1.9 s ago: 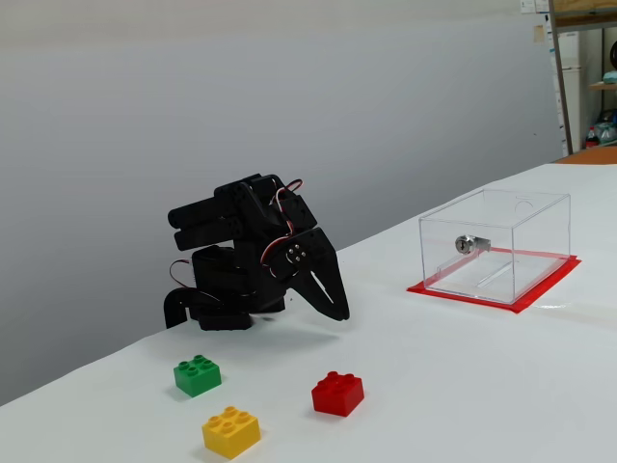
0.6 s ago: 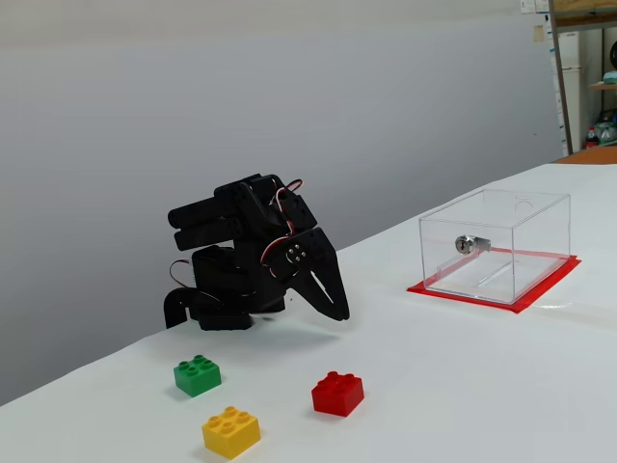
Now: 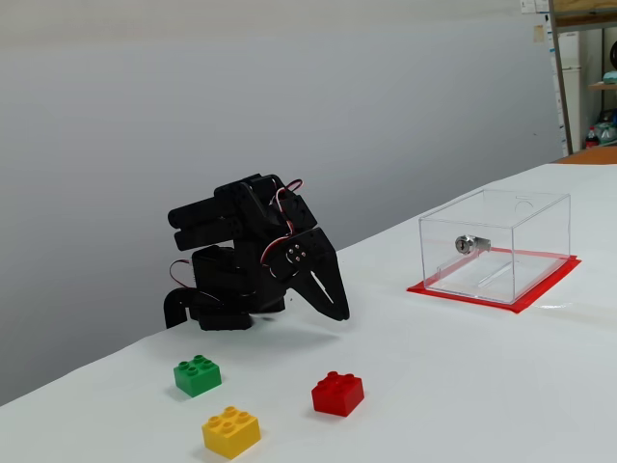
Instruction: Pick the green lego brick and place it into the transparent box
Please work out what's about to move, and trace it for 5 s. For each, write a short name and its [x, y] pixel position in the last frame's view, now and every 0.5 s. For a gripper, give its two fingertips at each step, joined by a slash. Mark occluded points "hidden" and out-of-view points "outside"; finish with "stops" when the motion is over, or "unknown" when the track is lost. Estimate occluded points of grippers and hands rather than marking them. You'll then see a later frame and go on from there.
gripper: [345, 323]/[345, 323] [343, 322]/[343, 322] [311, 313]/[311, 313] [253, 311]/[253, 311] [225, 303]/[224, 303] [206, 332]/[205, 332] [204, 337]/[204, 337] [196, 348]/[177, 342] [204, 365]/[173, 352] [211, 387]/[179, 371] [207, 389]/[187, 377]

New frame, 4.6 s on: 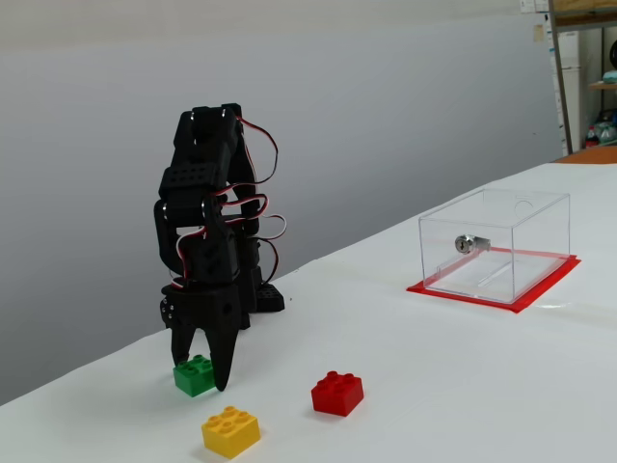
green lego brick: [197, 375] [199, 366] [201, 356] [211, 313] [248, 250] [321, 189] [394, 127] [438, 113] [450, 136] [477, 158] [486, 167]
gripper: [211, 387]/[180, 371] [207, 389]/[192, 381] [204, 385]/[189, 378] [216, 341]/[193, 342] [234, 280]/[204, 286] [348, 173]/[319, 184] [423, 150]/[404, 160] [453, 128]/[450, 136] [448, 145]/[453, 152] [463, 167]/[470, 174] [474, 174]/[481, 181]

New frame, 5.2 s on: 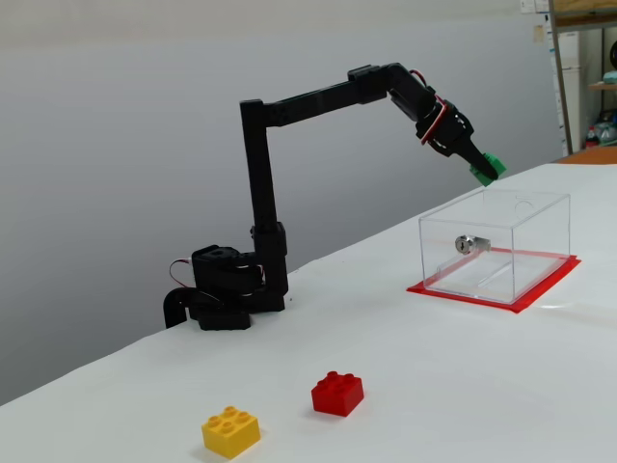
green lego brick: [488, 170] [484, 216] [480, 262] stops
gripper: [474, 175]/[481, 182] [472, 174]/[485, 186] [473, 174]/[475, 176] [485, 139]/[486, 140] [445, 160]/[444, 160] [394, 199]/[392, 200] [365, 233]/[363, 234] [364, 258]/[361, 259] [361, 308]/[359, 309] [362, 320]/[359, 321] [340, 326]/[338, 327]

